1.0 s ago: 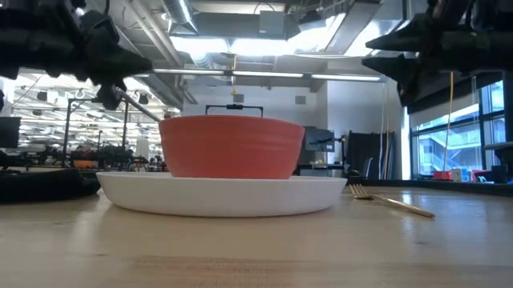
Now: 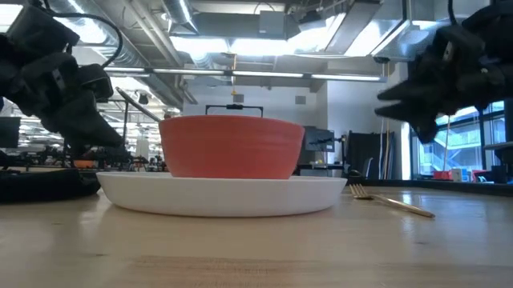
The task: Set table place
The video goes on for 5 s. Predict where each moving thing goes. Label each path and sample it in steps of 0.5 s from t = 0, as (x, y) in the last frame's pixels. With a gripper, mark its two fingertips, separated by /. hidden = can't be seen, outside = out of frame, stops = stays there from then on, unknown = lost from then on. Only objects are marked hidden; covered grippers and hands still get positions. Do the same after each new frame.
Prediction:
robot's left gripper: (122, 143)/(122, 141) (122, 144)/(121, 141) (122, 143)/(121, 140) (130, 87)/(130, 86) (128, 62)/(127, 61) (129, 64)/(127, 59) (129, 66)/(126, 59) (130, 67)/(126, 58) (129, 66)/(126, 59) stops
robot's right gripper: (375, 96)/(373, 109) (387, 128)/(387, 142) (388, 125)/(388, 140) (393, 61)/(388, 78) (407, 26)/(399, 45) (417, 11)/(407, 30) (414, 20)/(405, 39) (414, 20)/(405, 39) (411, 52)/(402, 63) (421, 59)/(409, 65) (421, 56)/(409, 67)

